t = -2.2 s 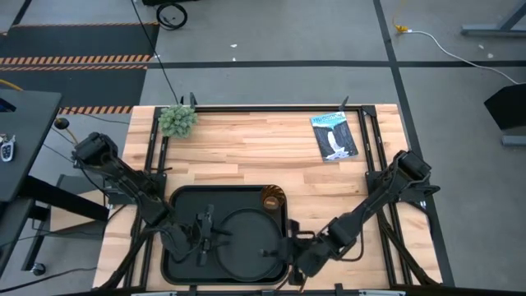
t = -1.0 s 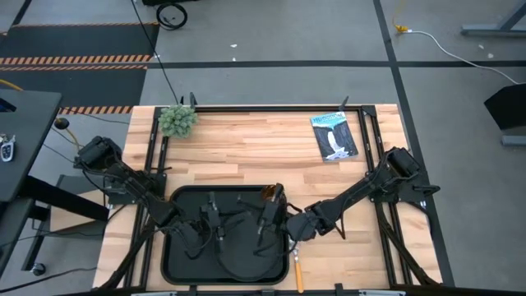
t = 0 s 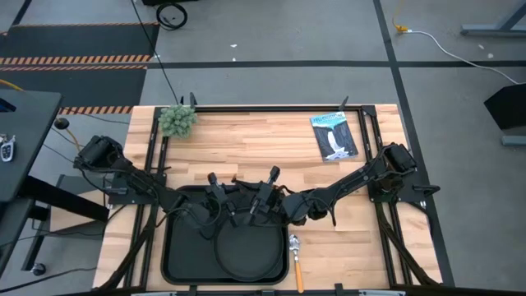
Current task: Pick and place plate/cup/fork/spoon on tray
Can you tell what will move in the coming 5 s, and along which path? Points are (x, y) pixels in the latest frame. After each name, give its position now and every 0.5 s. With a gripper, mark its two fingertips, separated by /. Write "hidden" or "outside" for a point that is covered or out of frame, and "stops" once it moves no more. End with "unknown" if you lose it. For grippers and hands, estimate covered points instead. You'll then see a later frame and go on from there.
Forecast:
fork with orange handle: hidden hidden hidden (229, 214) (210, 232) (201, 239) (202, 240) (206, 238) stops
left gripper: (245, 188)/(251, 202) (246, 193)/(248, 198) (242, 200)/(243, 204) (227, 220)/(227, 224) (209, 240)/(208, 245) (202, 248)/(201, 253) (203, 249)/(202, 254) (205, 250)/(203, 256) stops
right gripper: (234, 178)/(233, 182) (237, 181)/(233, 192) (245, 193)/(239, 212) (266, 204)/(263, 220) (296, 198)/(295, 214) (305, 190)/(302, 205) (303, 187)/(299, 202) (303, 193)/(300, 208) stops

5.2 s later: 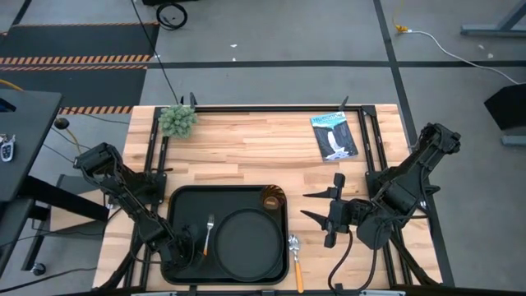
left gripper: (205, 254)/(205, 259) (205, 254)/(205, 259) (206, 253)/(205, 258) (207, 254)/(206, 259) (208, 251)/(206, 258) (207, 243)/(205, 253) (209, 236)/(206, 246) (214, 228)/(210, 238) (216, 219)/(210, 228) stops

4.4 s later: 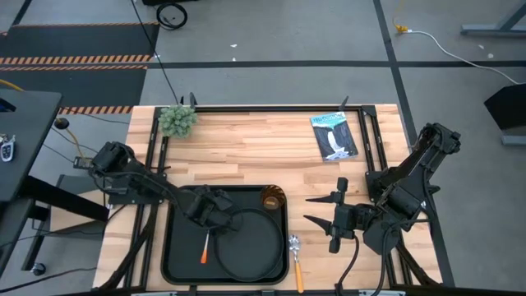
spoon with wooden handle: (297, 263) (297, 263) (297, 263) (297, 263) (297, 263) (297, 263) (297, 263) (297, 263) (300, 263) (305, 261) (311, 259)
left gripper: (218, 215)/(209, 224) (217, 216)/(208, 225) (216, 217)/(207, 226) (215, 220)/(206, 229) (214, 228)/(205, 237) (214, 231)/(205, 240) (214, 226)/(206, 235) (217, 220)/(208, 229) stops
right gripper: (306, 200)/(303, 215) (305, 200)/(303, 215) (305, 200)/(303, 215) (302, 206)/(300, 221) (293, 232)/(293, 245) (292, 239)/(290, 252) (298, 254)/(290, 264) (301, 263)/(292, 271) (305, 265)/(295, 273) (311, 264)/(302, 271) (319, 261)/(311, 270)

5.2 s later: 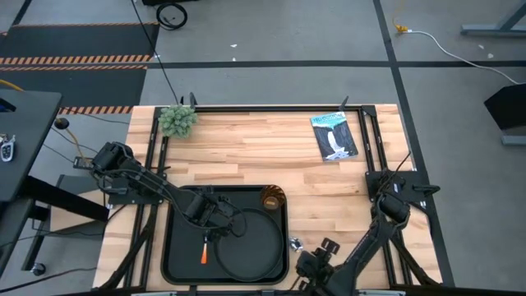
spoon with wooden handle: (311, 259) (311, 259) (311, 258) (311, 258) (312, 257) (319, 253) (302, 250) (284, 226) (273, 214) (267, 218) (262, 225)
left gripper: (219, 216)/(210, 225) (217, 219)/(209, 228) (217, 219)/(209, 228) (217, 220)/(209, 229) (217, 220)/(209, 229) (217, 220)/(209, 229) (233, 217)/(229, 230) (257, 215)/(256, 228) (272, 207)/(273, 223) (277, 210)/(277, 226) (277, 218)/(274, 234)
right gripper: (311, 256)/(302, 266) (306, 250)/(298, 260) (303, 245)/(298, 253) (302, 246)/(298, 252) (302, 245)/(298, 250) (307, 243)/(304, 247) (297, 245)/(294, 250) (288, 220)/(285, 225) (284, 205)/(281, 209) (277, 208)/(274, 213) (265, 222)/(264, 226)

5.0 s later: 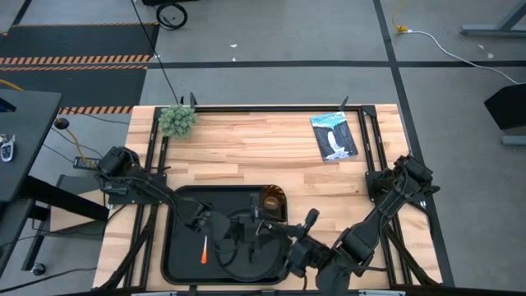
spoon with wooden handle: (262, 225) (261, 225) (260, 224) (255, 223) (238, 230) (221, 232) (204, 232) (191, 234) (193, 239) stops
left gripper: (277, 218)/(274, 234) (274, 220)/(273, 231) (272, 222)/(272, 227) (264, 225)/(264, 229) (240, 234)/(239, 239) (222, 239)/(220, 244) (205, 241)/(204, 246) (193, 245)/(191, 249) (194, 249)/(193, 254) (190, 247)/(188, 252) (191, 247)/(188, 253)
right gripper: (265, 222)/(264, 226) (264, 221)/(263, 227) (267, 220)/(265, 230) (278, 219)/(272, 234) (290, 203)/(285, 215) (295, 185)/(290, 195) (298, 167)/(292, 176) (300, 155)/(295, 163) (302, 167)/(298, 174) (302, 172)/(299, 179) (302, 172)/(299, 179)

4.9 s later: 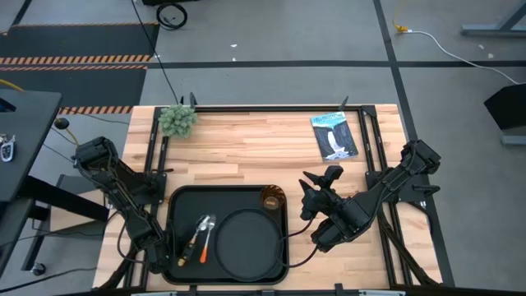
left gripper: (191, 247)/(188, 252) (192, 245)/(188, 253) (193, 242)/(188, 254) (196, 237)/(190, 250) (208, 224)/(199, 236) (217, 218)/(208, 229) (218, 218)/(209, 227) (216, 219)/(209, 227) stops
right gripper: (302, 172)/(299, 179) (302, 172)/(299, 180) (302, 172)/(299, 180) (302, 172)/(298, 180) (297, 176)/(294, 183) (295, 179)/(291, 187) stops

